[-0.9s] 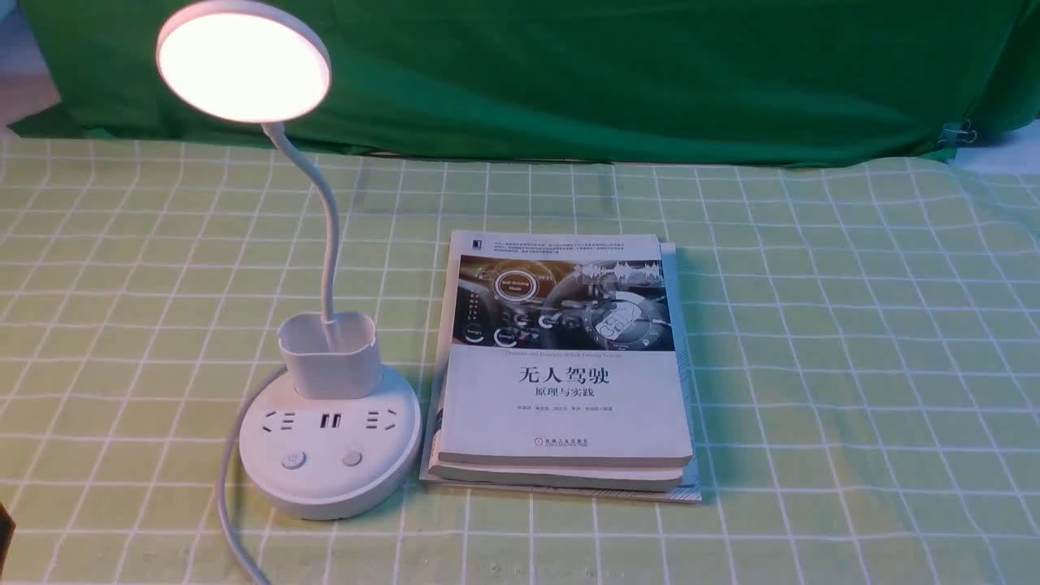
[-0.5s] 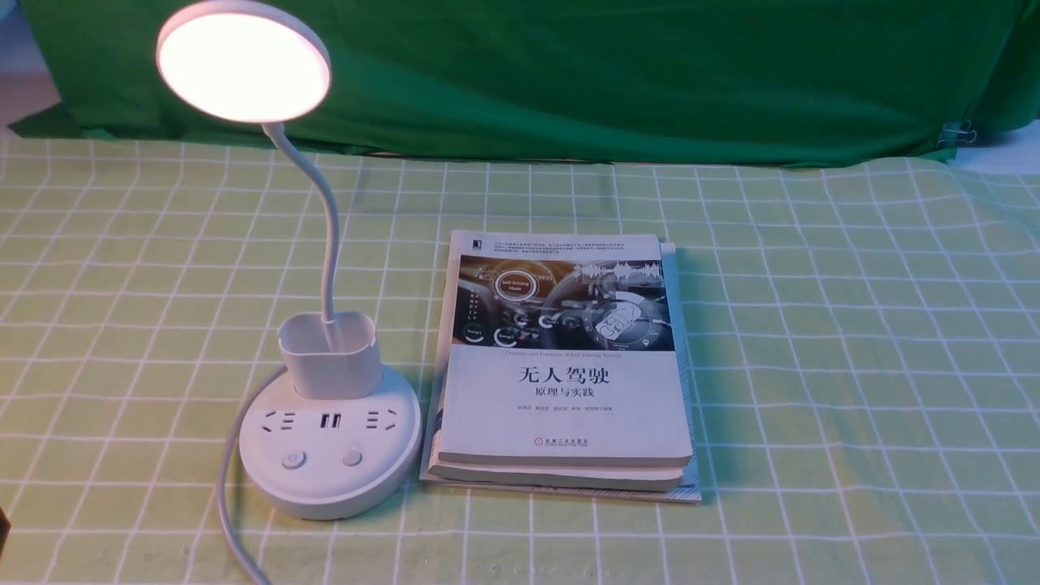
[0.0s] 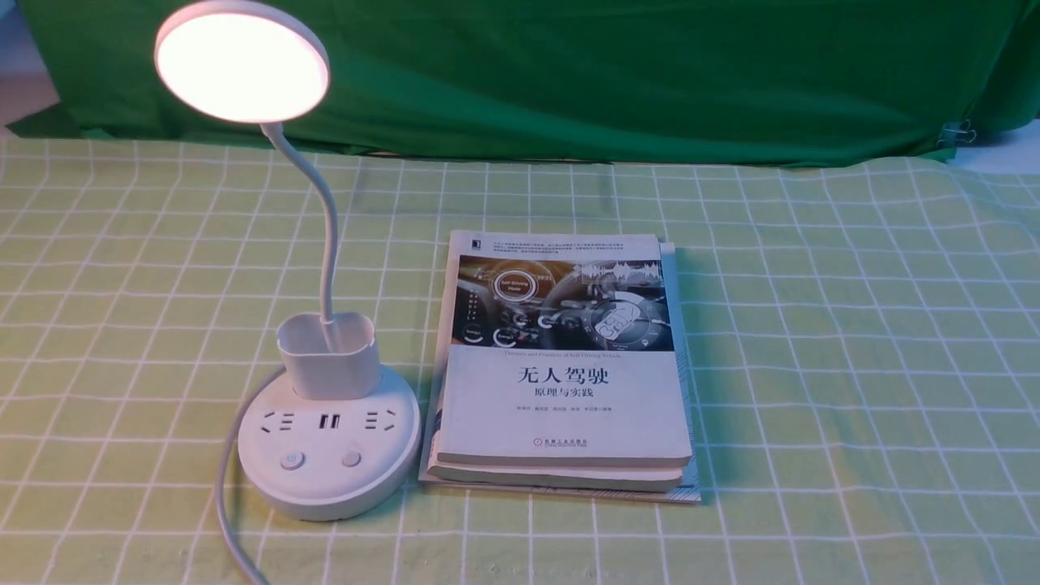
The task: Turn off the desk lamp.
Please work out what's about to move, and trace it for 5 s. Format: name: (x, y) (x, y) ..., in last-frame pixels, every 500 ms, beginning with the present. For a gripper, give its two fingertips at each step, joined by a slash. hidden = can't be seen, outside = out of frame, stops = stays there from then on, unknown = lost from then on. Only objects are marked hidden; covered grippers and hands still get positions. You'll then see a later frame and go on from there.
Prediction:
robot's left gripper: outside (21, 403)/(22, 403) (322, 455)/(323, 456) (332, 460)/(332, 460) (336, 454)/(336, 454) (329, 488)/(329, 488) (362, 440)/(362, 440) (368, 452)/(368, 452) (356, 436)/(356, 436) (359, 454)/(359, 455) (360, 440)/(360, 440)

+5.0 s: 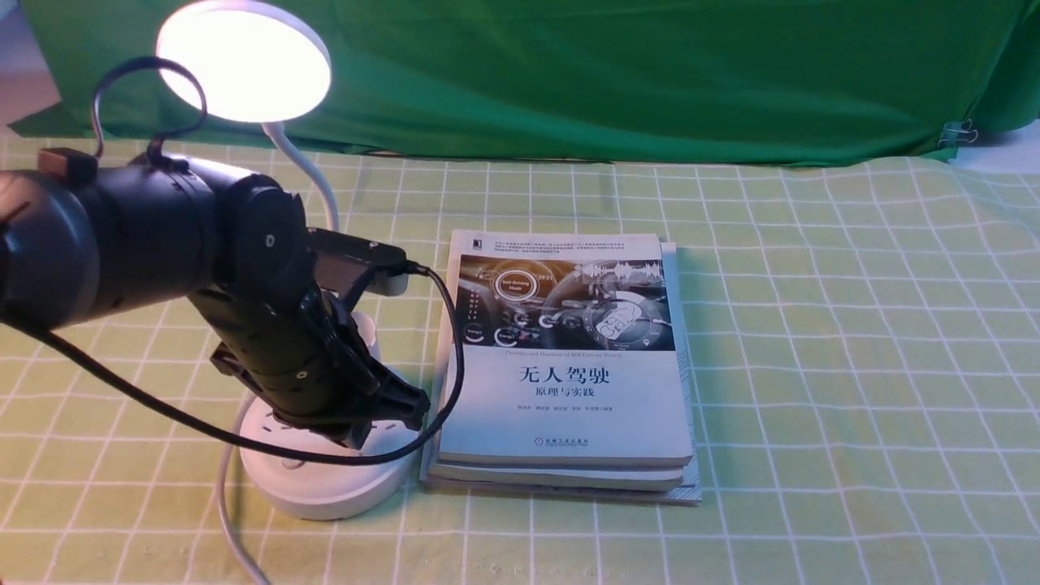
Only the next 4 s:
robot's left gripper: (360, 440)/(360, 440) (352, 442)/(352, 442) (256, 386)/(256, 386) (185, 419)/(185, 419) (14, 404)/(15, 404) outside outside stops

